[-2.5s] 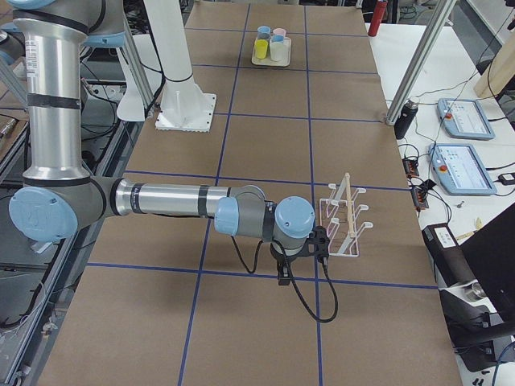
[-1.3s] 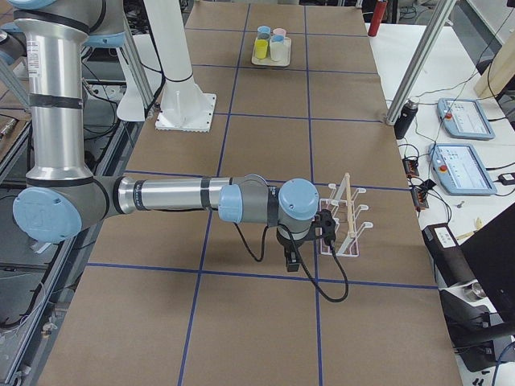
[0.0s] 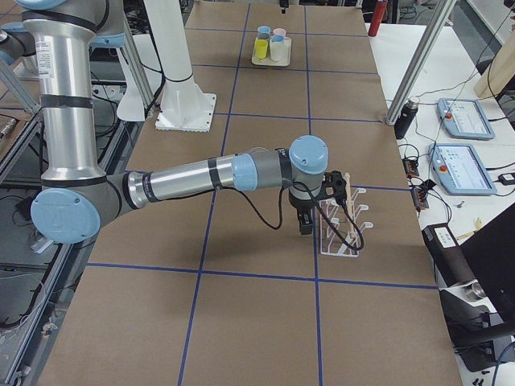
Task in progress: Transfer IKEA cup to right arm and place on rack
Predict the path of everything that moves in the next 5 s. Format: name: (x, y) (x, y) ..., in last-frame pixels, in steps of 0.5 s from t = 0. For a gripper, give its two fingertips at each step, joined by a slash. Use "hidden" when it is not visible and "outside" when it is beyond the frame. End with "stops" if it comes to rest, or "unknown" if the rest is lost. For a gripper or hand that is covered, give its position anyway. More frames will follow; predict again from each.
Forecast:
pink cup: (279, 37) (279, 37) (279, 37) (279, 37) (279, 37) (279, 37) (281, 34) (290, 23) (308, 6) (320, 5) (321, 12)
robot's left gripper: (285, 8)/(282, 13) (281, 19)/(279, 24) (281, 24)/(279, 29) (282, 27)/(280, 31) (281, 32)/(279, 35) (279, 34)/(279, 34) (280, 32)/(279, 32) (290, 17)/(290, 17) outside outside (319, 23)/(319, 23)
robot's right gripper: (298, 201)/(303, 228) (300, 197)/(304, 224) (300, 197)/(305, 223) (300, 197)/(305, 223) (300, 197)/(305, 223) (300, 195)/(305, 222) (300, 192)/(304, 219) (302, 189)/(306, 216) (320, 166)/(324, 191) (336, 127)/(340, 149) (332, 93)/(328, 115)

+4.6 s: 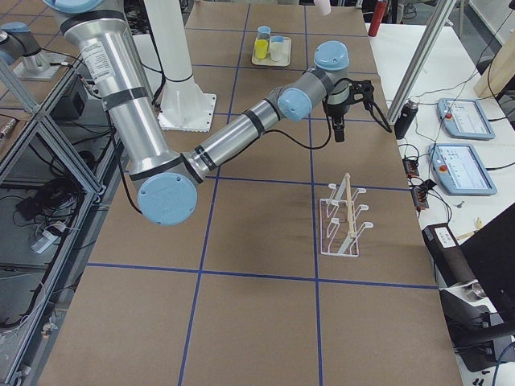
pink cup: (323, 5) (320, 15) (318, 25) (317, 30) (318, 31) (318, 32) (316, 36) (315, 38) (315, 39) stops
robot's left gripper: (320, 3)/(320, 3) (319, 29)/(319, 28) (313, 40)/(313, 40) (313, 33)/(313, 32) (314, 33)/(314, 32) (310, 38)/(310, 38) (306, 41)/(306, 40) (304, 42)/(304, 41) (301, 45)/(305, 40) (297, 45)/(307, 33) (296, 47)/(308, 32)
robot's right gripper: (337, 118)/(339, 140) (330, 86)/(325, 108) (325, 52)/(318, 75) (318, 34)/(311, 58) (315, 27)/(308, 50) (316, 28)/(310, 51) (317, 29)/(310, 52) (317, 28)/(310, 51) (318, 30)/(312, 49) (319, 32)/(314, 49) (322, 30)/(317, 47)

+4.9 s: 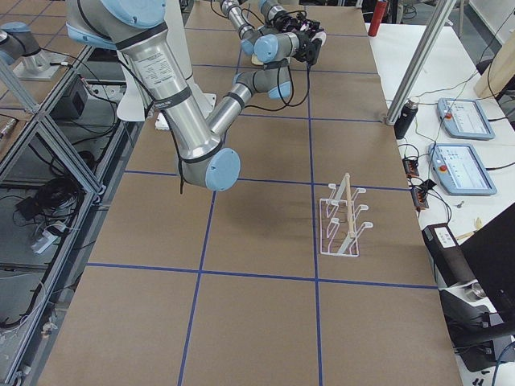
pink cup: (317, 40) (323, 44) (338, 57) (345, 87) (341, 135) (337, 183) (333, 203) (329, 209) (326, 214) (329, 214) (334, 215)
robot's left gripper: (296, 47)/(308, 32) (294, 48)/(309, 30) (293, 49)/(308, 30) (295, 49)/(308, 29) (296, 55)/(306, 35) (296, 56)/(305, 37) (296, 58)/(305, 39) (295, 60)/(305, 42) (295, 61)/(305, 44) stops
robot's right gripper: (321, 30)/(316, 47) (328, 34)/(322, 51) (346, 44)/(340, 62) (357, 72)/(352, 91) (352, 136)/(351, 155) (345, 179)/(343, 198) (341, 192)/(339, 211) (336, 195)/(334, 212) (334, 202)/(331, 218) (337, 205)/(334, 220) (345, 204)/(342, 218)

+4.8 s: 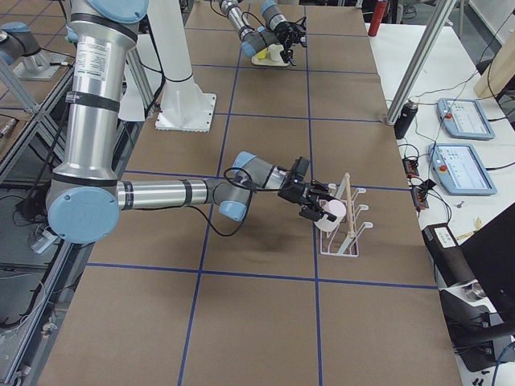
pink cup: (331, 215) (336, 215) (337, 216) (336, 218) (335, 220) (335, 223) (334, 226) stops
robot's left gripper: (295, 64)/(305, 47) (295, 65)/(304, 48) (295, 65)/(304, 48) (295, 65)/(304, 49) (294, 65)/(304, 49) (294, 65)/(303, 49) (297, 50)/(305, 36) (307, 23)/(311, 13) (311, 17)/(312, 13) (314, 11)/(314, 14) (305, 8)/(301, 17)
robot's right gripper: (341, 204)/(338, 219) (346, 204)/(343, 218) (344, 205)/(342, 219) (344, 208)/(341, 222) (343, 204)/(340, 222) (342, 195)/(340, 215) (337, 173)/(336, 194) (326, 155)/(325, 178) (323, 126)/(319, 149) (324, 99)/(317, 122) (326, 90)/(318, 113)

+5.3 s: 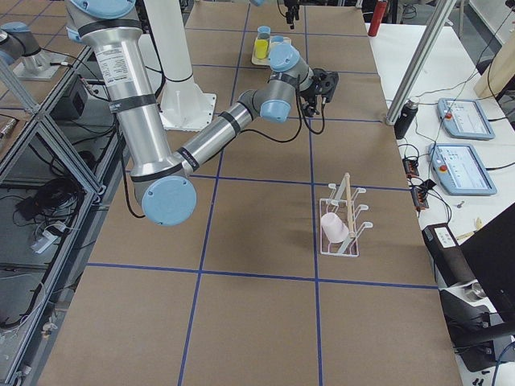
light blue cup: (278, 43) (278, 43) (278, 43) (278, 43) (278, 43) (279, 40) (281, 37) (289, 30) (308, 20) (314, 23) (320, 27)
robot's left gripper: (296, 21)/(291, 29) (287, 27)/(281, 34) (284, 29)/(278, 35) (281, 33)/(275, 39) (279, 36)/(275, 40) (279, 38)/(276, 41) (277, 37)/(277, 37) (288, 22)/(288, 22) (308, 12)/(308, 12) (319, 13)/(319, 13) (319, 26)/(319, 26)
robot's right gripper: (325, 90)/(317, 113) (324, 90)/(316, 113) (323, 89)/(315, 112) (322, 88)/(314, 111) (322, 87)/(314, 110) (322, 86)/(314, 109) (322, 84)/(314, 107) (322, 82)/(314, 105) (324, 75)/(316, 98) (327, 64)/(320, 88) (328, 54)/(322, 78)

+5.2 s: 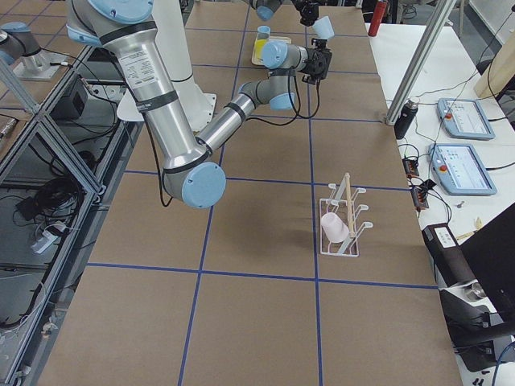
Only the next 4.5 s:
light blue cup: (323, 28) (321, 31) (319, 34) (316, 38) (312, 42) (311, 46) (311, 48) (311, 49) stops
robot's left gripper: (318, 30)/(318, 30) (318, 34)/(318, 33) (316, 37)/(316, 37) (309, 43)/(310, 43) (305, 47)/(306, 47) (304, 51)/(304, 50) (302, 53)/(303, 52) stops
robot's right gripper: (327, 50)/(321, 75) (321, 39)/(314, 62) (319, 39)/(312, 62) (319, 40)/(312, 62) stops

